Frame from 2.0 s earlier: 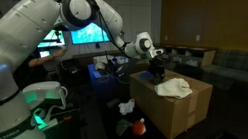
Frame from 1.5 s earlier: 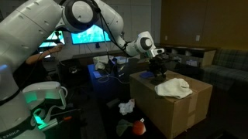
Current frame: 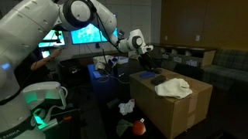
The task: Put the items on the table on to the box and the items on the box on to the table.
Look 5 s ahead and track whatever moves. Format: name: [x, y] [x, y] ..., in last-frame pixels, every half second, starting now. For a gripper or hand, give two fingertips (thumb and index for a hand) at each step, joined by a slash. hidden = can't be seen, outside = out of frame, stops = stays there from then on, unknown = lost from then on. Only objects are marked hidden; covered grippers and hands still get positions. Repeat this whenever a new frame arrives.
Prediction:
blue sponge: [147, 75] [147, 75] [147, 75] [147, 75] [146, 74] [142, 73] [133, 73] [122, 74] [112, 80] [107, 89] [108, 96]
operator's hand: [59, 49]/[62, 51] [59, 51]/[62, 53] [60, 52]/[63, 54] [58, 51]/[61, 52] [53, 48]/[56, 49] [45, 46]/[48, 48] [39, 46]/[42, 48] [36, 48]/[39, 50] [34, 55]/[38, 57] [38, 61]/[42, 64] [40, 65]/[43, 68]
gripper: [153, 72]/[146, 70] [151, 74]/[144, 72] [150, 77]/[144, 75] [150, 78]/[144, 75] [149, 77]/[144, 75] [144, 76]/[142, 75] [137, 76]/[136, 76] [126, 77]/[125, 77] [113, 83]/[112, 82] [108, 92]/[108, 92] [111, 100]/[110, 100]

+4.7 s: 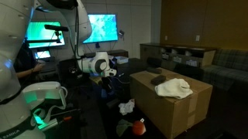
blue sponge: [106, 93] [108, 98] [110, 104] [111, 107] [112, 109] stops
operator's hand: [40, 63]/[44, 66] [39, 67]/[43, 69] [38, 70]/[42, 72] [39, 67]/[43, 69] [40, 63]/[44, 65] [42, 62]/[46, 64] [43, 63]/[47, 65] [44, 65]/[47, 67] [45, 68]/[48, 70] stops
gripper: [108, 95]/[108, 95] [112, 102]/[111, 101] [112, 107]/[112, 106] [112, 111]/[111, 110] [117, 111]/[112, 107] [121, 104]/[115, 99] [116, 97]/[110, 94] [112, 98]/[106, 94] [112, 100]/[106, 96] [113, 102]/[107, 98] [115, 102]/[109, 98]

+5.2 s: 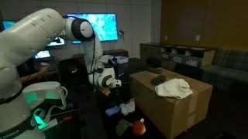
dark gray block: [114, 103] [114, 103] [114, 103] [114, 104] [114, 103] [112, 98] [109, 90] [107, 79] [113, 73] [124, 68] [135, 69]
operator's hand: [45, 67]/[48, 69] [44, 68]/[48, 70] [44, 70]/[48, 72] [45, 69]/[48, 71] [44, 66]/[47, 68] [40, 58]/[43, 60] [36, 50]/[40, 52] [39, 44]/[42, 46] [47, 43]/[50, 45] [54, 44]/[58, 46] [59, 47]/[62, 49]
gripper: [117, 102]/[110, 98] [118, 102]/[112, 99] [118, 104]/[112, 100] [117, 106]/[111, 102] [116, 105]/[112, 103] [115, 100]/[111, 98] [110, 93]/[106, 91] [109, 82]/[105, 81] [115, 74]/[111, 74] [127, 69]/[123, 69] [138, 70]/[133, 70]

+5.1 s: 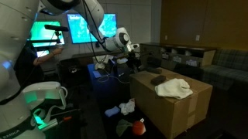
dark gray block: [138, 69] [141, 74] stops
operator's hand: [60, 48]/[63, 50] [59, 49]/[62, 51] [59, 50]/[62, 51] [57, 45]/[61, 47] [59, 42]/[62, 44] [64, 42]/[68, 44] [69, 44]/[72, 46] [68, 46]/[71, 48] [68, 47]/[70, 49] [68, 48]/[71, 50] [66, 47]/[69, 49]
gripper: [139, 71]/[135, 71] [143, 75]/[138, 75] [144, 76]/[139, 76] [146, 75]/[138, 75] [148, 70]/[140, 70] [148, 65]/[140, 65] [149, 65]/[142, 64] [149, 66]/[142, 65] [150, 66]/[143, 65] [151, 67]/[146, 65] [154, 69]/[149, 67]

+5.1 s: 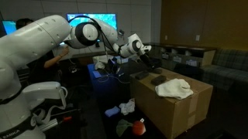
dark gray block: [154, 71] [154, 71] [157, 70] [159, 70] [159, 70] [155, 65] [147, 60] [141, 60] [134, 59] [124, 63] [119, 69]
operator's hand: [66, 46]/[69, 49] [70, 51]/[73, 53] [72, 53]/[75, 55] [72, 54]/[74, 56] [69, 52]/[71, 54] outside outside outside [40, 39]/[43, 41] [38, 42]/[42, 43] [42, 48]/[45, 49]
gripper: [154, 69]/[150, 67] [155, 68]/[151, 65] [156, 71]/[152, 68] [159, 73]/[156, 70] [159, 72]/[158, 71] [155, 69]/[154, 68] [150, 61]/[148, 61] [145, 61]/[142, 61] [136, 62]/[133, 62] [127, 66]/[124, 65] [122, 72]/[119, 71]

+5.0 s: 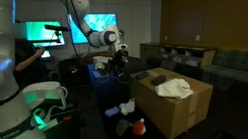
dark gray block: [119, 69] [118, 77] [116, 84] [116, 87] [118, 91] [118, 101] stops
operator's hand: [42, 48]/[45, 49] [47, 55]/[50, 57] [49, 58]/[52, 60] [50, 59]/[53, 61] [51, 60]/[54, 62] [49, 59]/[52, 61] [43, 58]/[46, 59] [40, 58]/[43, 60] [41, 61]/[45, 63] [43, 63]/[46, 65] [43, 66]/[46, 68]
gripper: [122, 72]/[119, 71] [119, 79]/[117, 78] [115, 85]/[113, 84] [114, 88]/[112, 88] [117, 90]/[114, 89] [121, 89]/[114, 88] [125, 90]/[117, 88] [127, 93]/[120, 91] [124, 97]/[118, 95] [125, 99]/[120, 95] [125, 102]/[120, 98]

